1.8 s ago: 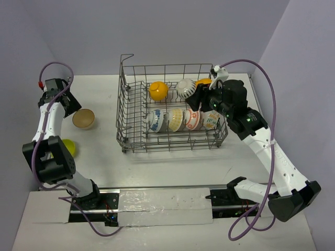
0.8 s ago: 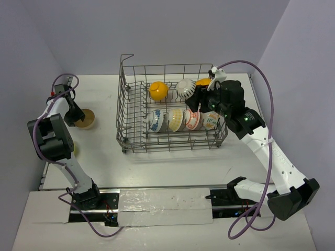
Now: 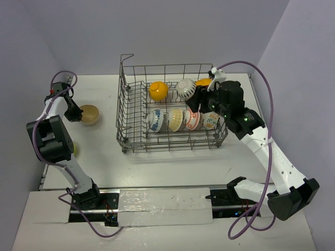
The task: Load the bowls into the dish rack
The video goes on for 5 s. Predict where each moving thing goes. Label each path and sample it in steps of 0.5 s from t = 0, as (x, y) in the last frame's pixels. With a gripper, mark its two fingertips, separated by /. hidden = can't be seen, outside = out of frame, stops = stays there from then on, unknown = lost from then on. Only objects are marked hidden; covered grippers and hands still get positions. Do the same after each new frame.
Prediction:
tan bowl: (88, 115) (76, 91) (97, 88) (115, 89) (128, 97) (139, 104) (140, 107) (140, 108) (142, 108) (144, 108) (144, 109)
robot's left gripper: (80, 120)/(80, 119) (68, 98)/(68, 98) (91, 88)/(92, 88) (112, 93)/(112, 93) (128, 102)/(128, 102) (130, 105)/(130, 105) (130, 107)/(130, 107) (130, 107)/(130, 107) (132, 107)/(132, 107) (133, 103)/(137, 104) (130, 101)/(139, 102)
robot's right gripper: (186, 101)/(197, 99) (184, 103)/(194, 101) (183, 100)/(191, 98) (151, 107)/(161, 98) (143, 116)/(151, 103) (135, 127)/(140, 115) (135, 124)/(137, 119) (134, 124)/(135, 121) (135, 124)/(136, 121) (135, 122)/(136, 120) (134, 121)/(135, 119)

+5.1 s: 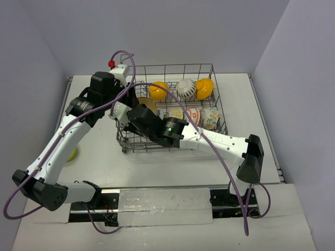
tan bowl: (144, 109) (143, 107) (142, 107) (146, 112) (157, 112) (163, 103) (165, 89) (163, 78) (154, 75) (143, 78) (133, 87)
robot's left gripper: (129, 100)/(140, 102) (125, 96)/(140, 99) (126, 96)/(141, 98) (123, 98)/(140, 100) (119, 94)/(136, 94) (110, 97)/(128, 96) (112, 114)/(123, 114) (119, 117)/(121, 117) stops
robot's right gripper: (134, 121)/(135, 119) (132, 119)/(133, 118) (131, 119)/(131, 117) (136, 123)/(137, 121) (146, 122)/(147, 121) (161, 115)/(162, 114) (170, 96)/(171, 95) (157, 74)/(158, 74) (148, 70)/(149, 70) (139, 75)/(140, 75) (130, 80)/(130, 80)

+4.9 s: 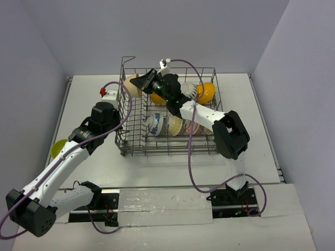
tan bowl: (133, 86) (132, 91) (132, 96) (133, 99) (137, 99) (140, 99) stops
robot's right gripper: (131, 80)/(131, 80) (130, 84)/(131, 84) (130, 92)/(130, 92) (134, 92)/(134, 93) (139, 93)/(139, 93) (143, 93)/(145, 94) (146, 93)/(150, 95) (149, 93)/(154, 96) (147, 93)/(152, 95) (146, 84)/(153, 83) (169, 104)/(176, 103)

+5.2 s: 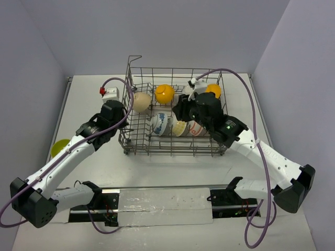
lime green bowl: (65, 150) (65, 150) (65, 150) (65, 150) (65, 150) (65, 150) (65, 150) (65, 150) (66, 147) (69, 136) (73, 116)
robot's left gripper: (123, 117)/(124, 117) (124, 118)/(128, 117) (124, 122)/(131, 120) (117, 106)/(127, 104) (64, 112)/(77, 103) (60, 134)/(71, 126) (66, 142)/(75, 134) (69, 148)/(77, 141) (76, 147)/(77, 146) (78, 140)/(78, 140) (79, 107)/(79, 107)
robot's right gripper: (173, 108)/(180, 106) (182, 113)/(190, 111) (185, 116)/(193, 114) (187, 119)/(196, 117) (187, 122)/(195, 120) (186, 124)/(194, 122) (188, 124)/(196, 121) (188, 125)/(196, 122) (187, 125)/(196, 122) (186, 125)/(195, 123) (184, 126)/(192, 124)

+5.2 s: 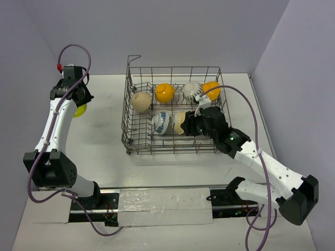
lime green bowl: (75, 106) (102, 93) (135, 106) (149, 110) (153, 112) (155, 117) (154, 119) (152, 119) stops
robot's left gripper: (86, 100)/(86, 100) (118, 91)/(118, 91) (150, 111)/(150, 111) (165, 114)/(165, 114) (168, 114)/(168, 114) (169, 119)/(169, 119) (169, 124)/(169, 124) stops
robot's right gripper: (181, 125)/(190, 122) (178, 116)/(187, 113) (180, 119)/(188, 112) (166, 138)/(174, 126) (158, 147)/(164, 134) (151, 147)/(156, 134) (149, 141)/(153, 128) (149, 137)/(153, 126) (149, 132)/(150, 127) (148, 134)/(151, 125) (148, 131)/(149, 126)

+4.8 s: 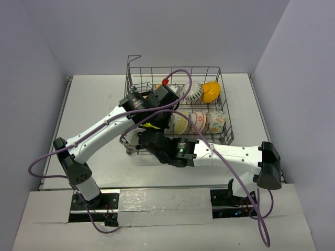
lime green bowl: (151, 119) (151, 119) (151, 120) (152, 119) (153, 120) (155, 121) (160, 119) (165, 116) (169, 113) (166, 107) (164, 102)
robot's left gripper: (166, 125)/(167, 125) (166, 125)/(166, 125) (166, 125)/(167, 126) (167, 126)/(171, 128) (168, 122)/(176, 125) (161, 115)/(173, 119) (149, 101)/(162, 104) (128, 92)/(142, 92) (111, 100)/(125, 99) (117, 113)/(128, 113) (125, 116)/(126, 116)
robot's right gripper: (148, 131)/(150, 126) (147, 130)/(149, 126) (148, 130)/(148, 127) (148, 129)/(148, 128) (149, 127)/(149, 127) (149, 127)/(149, 126) (151, 128)/(151, 128) (152, 128)/(153, 127) (163, 117)/(164, 116) (169, 98)/(170, 98) (157, 99)/(158, 99)

